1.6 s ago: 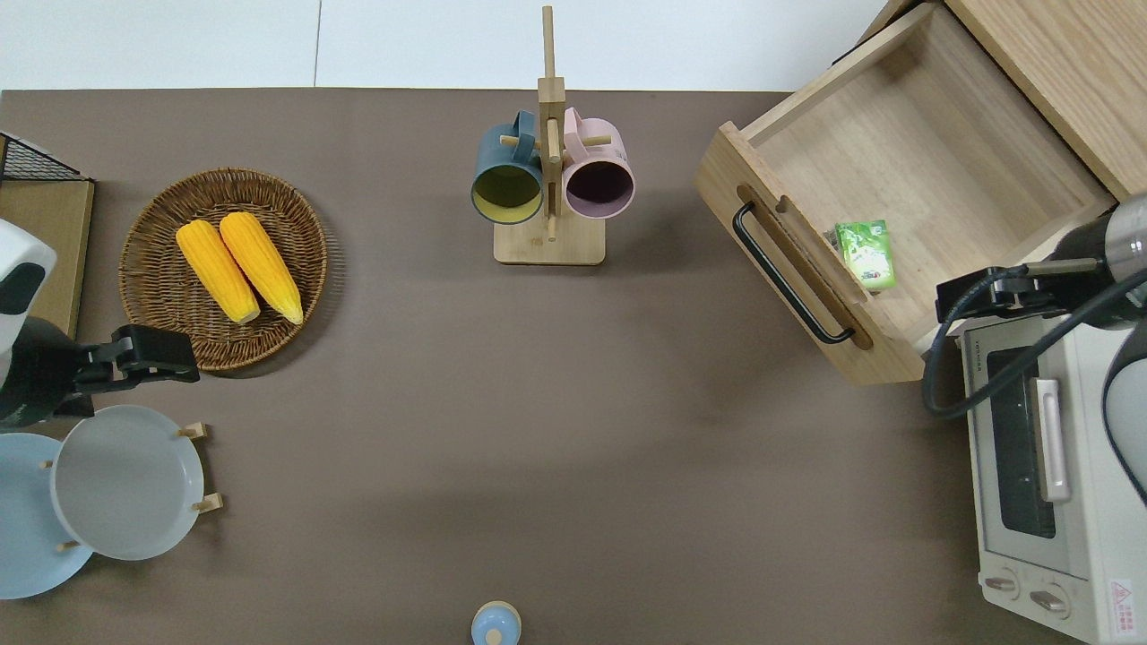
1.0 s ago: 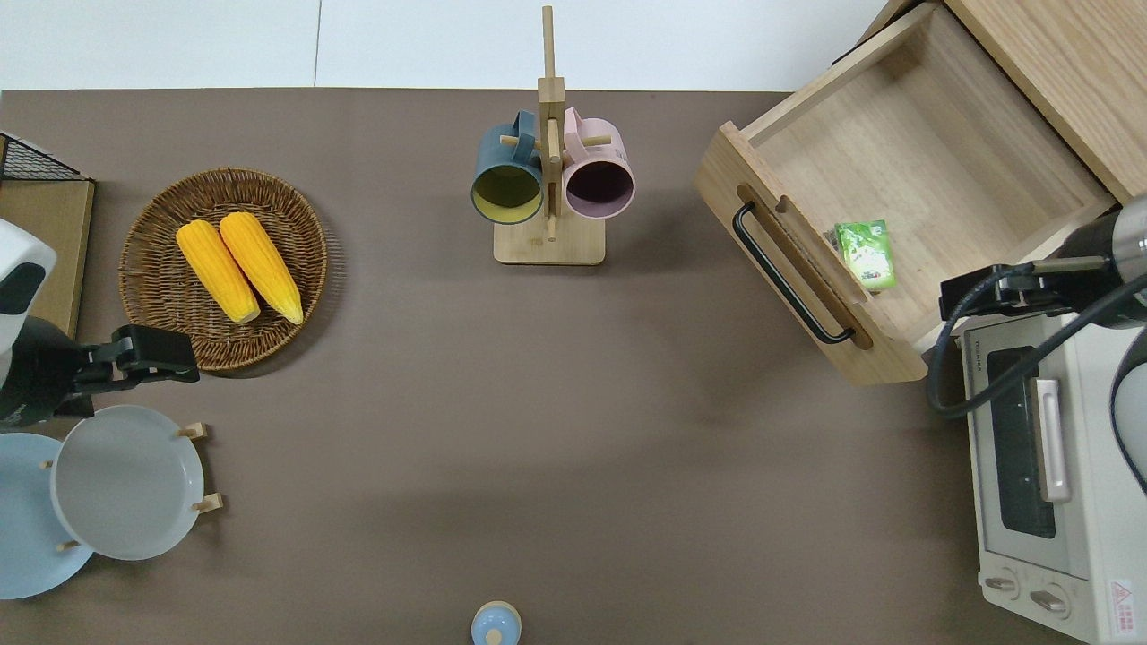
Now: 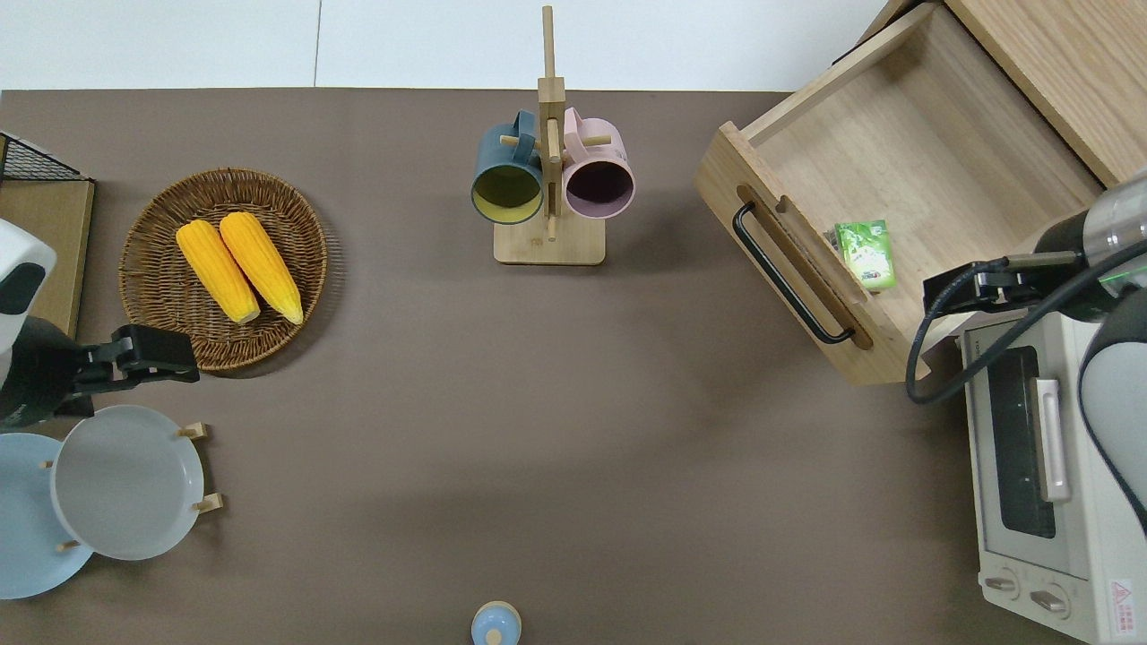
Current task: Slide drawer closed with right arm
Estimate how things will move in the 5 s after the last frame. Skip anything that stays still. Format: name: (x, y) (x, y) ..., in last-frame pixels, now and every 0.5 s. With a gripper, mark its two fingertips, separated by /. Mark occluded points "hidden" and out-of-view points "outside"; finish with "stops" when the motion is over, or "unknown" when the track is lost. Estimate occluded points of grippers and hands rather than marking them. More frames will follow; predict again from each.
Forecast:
right gripper: (925, 281)/(928, 310) (940, 279)/(944, 309) (956, 277)/(959, 307) (958, 279)/(962, 309) (910, 294)/(913, 322) (861, 309)/(865, 336) (791, 299)/(796, 324) (715, 283)/(722, 307) (639, 267)/(648, 289) (660, 233)/(672, 259) (687, 210)/(699, 242)

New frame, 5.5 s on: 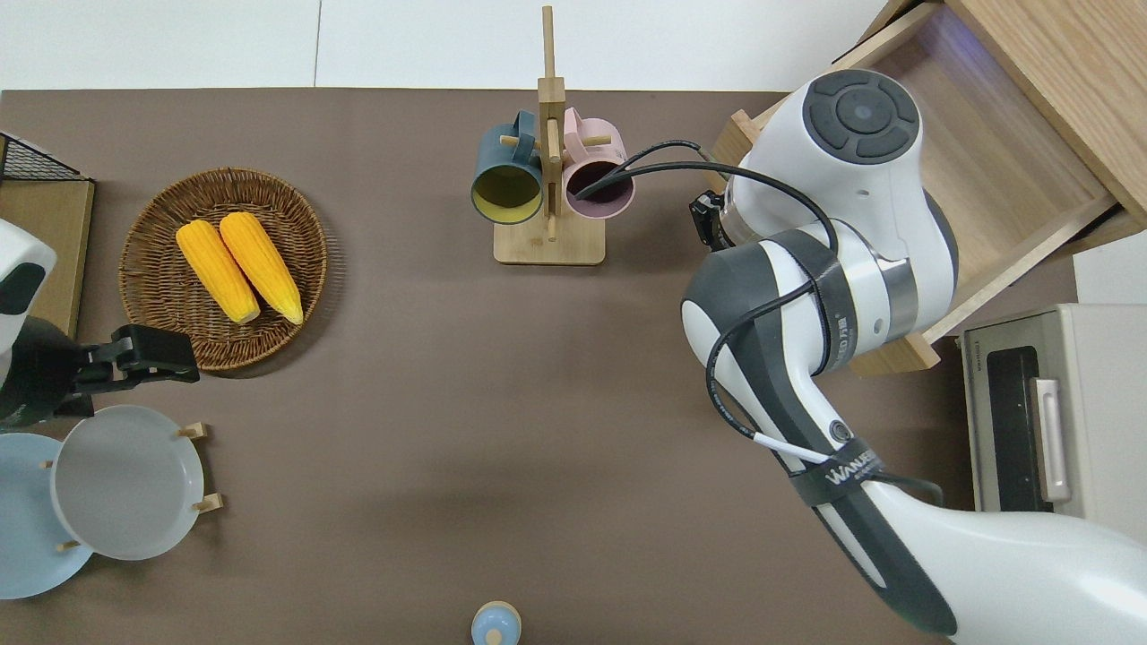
wooden drawer with black handle: (914, 185) (949, 159) (1009, 118) (1043, 94) (1063, 81) (1075, 71) (1088, 62) stops
right gripper: (699, 204)/(711, 237) (738, 186)/(747, 221) (814, 161)/(817, 204) (858, 150)/(858, 199) (876, 147)/(871, 197) (904, 144)/(896, 194) (932, 140)/(921, 190) (934, 141)/(923, 191) (934, 142)/(923, 192) (892, 156)/(888, 203) (835, 175)/(839, 217)

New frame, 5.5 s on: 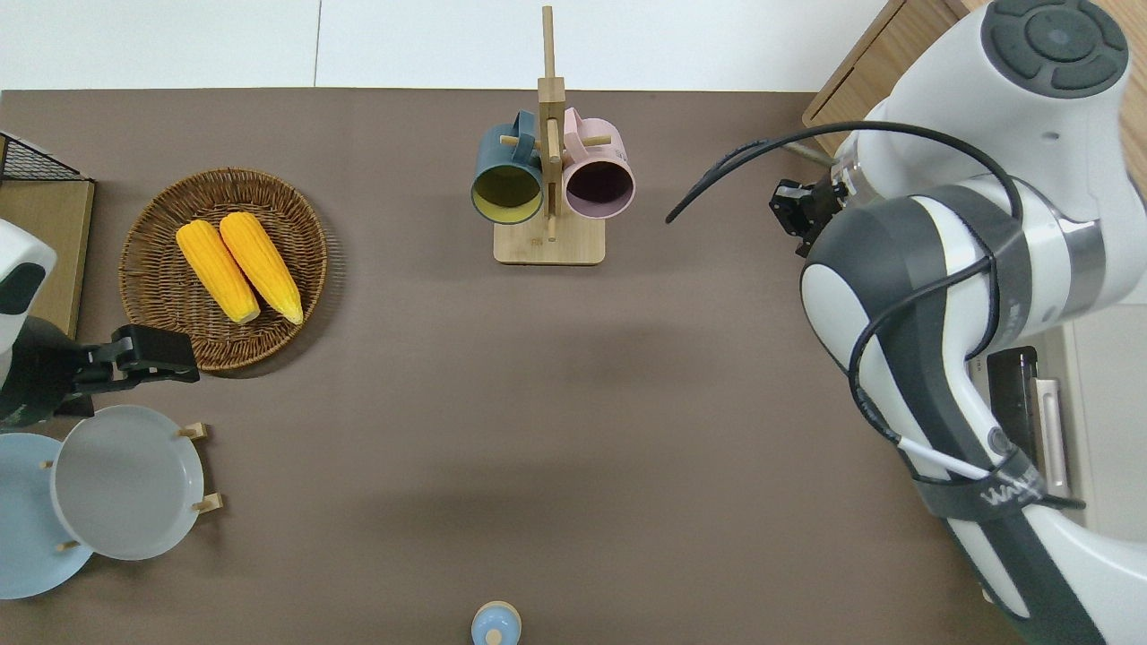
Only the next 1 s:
right gripper: (781, 193)/(794, 231) (896, 257)/(902, 287) (931, 269)/(935, 300)

